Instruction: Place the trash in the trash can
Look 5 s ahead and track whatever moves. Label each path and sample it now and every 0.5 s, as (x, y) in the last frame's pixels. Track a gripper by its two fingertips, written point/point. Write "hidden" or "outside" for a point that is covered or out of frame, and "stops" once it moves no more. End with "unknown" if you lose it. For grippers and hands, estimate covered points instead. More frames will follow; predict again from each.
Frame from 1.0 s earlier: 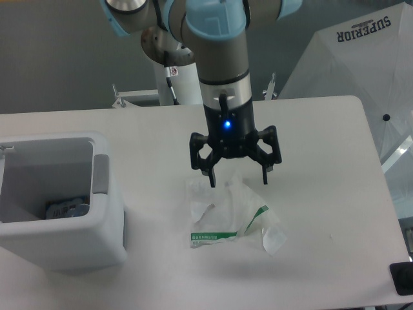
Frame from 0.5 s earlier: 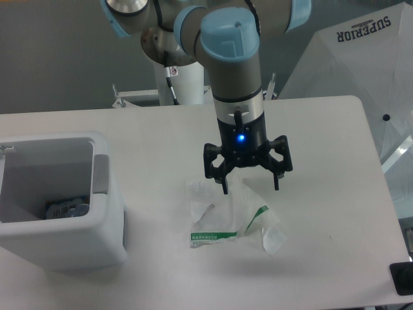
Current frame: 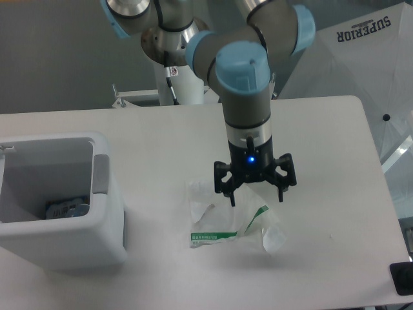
clear plastic bag with green stripe: (231, 215) (231, 215) (231, 215) (231, 215) (231, 215) (230, 214) (228, 211) (226, 208) (223, 204) (222, 199) (225, 195)
gripper: (280, 199)/(236, 203) (282, 205)/(244, 207) (269, 216)/(234, 210) (278, 228)/(242, 221) (275, 231)/(241, 220) (268, 227)/(235, 217) (270, 225)/(236, 214) (271, 222)/(238, 212) (268, 218)/(238, 209) (255, 215)/(242, 210) (246, 212)/(246, 212)

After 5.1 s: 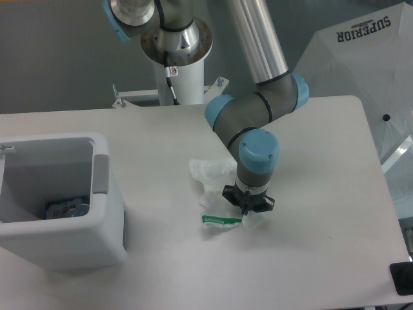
clear plastic bag with green stripe: (225, 195) (223, 201) (221, 204) (220, 204) (210, 201) (140, 172) (81, 155) (51, 160) (36, 176) (32, 181) (37, 193)
gripper: (246, 212)/(246, 212) (247, 210)/(247, 210) (252, 210)/(252, 210) (254, 202)/(254, 202) (245, 182)/(245, 182) (202, 128)/(202, 128) (108, 109)/(108, 109) (61, 137)/(61, 137) (34, 157)/(34, 157) (49, 175)/(49, 175) (56, 180)/(55, 179)

